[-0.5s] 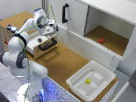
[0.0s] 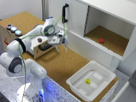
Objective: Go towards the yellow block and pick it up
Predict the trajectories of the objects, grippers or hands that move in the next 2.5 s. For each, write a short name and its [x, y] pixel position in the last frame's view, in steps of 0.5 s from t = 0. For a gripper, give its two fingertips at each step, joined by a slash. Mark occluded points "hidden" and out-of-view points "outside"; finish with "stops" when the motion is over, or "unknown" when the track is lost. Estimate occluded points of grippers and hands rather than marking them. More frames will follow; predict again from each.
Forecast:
gripper: [65, 47]/[58, 48] [74, 57]/[66, 57] [79, 67]/[71, 66] [83, 73]/[75, 71] [87, 76]/[78, 74] [89, 78]/[81, 76]

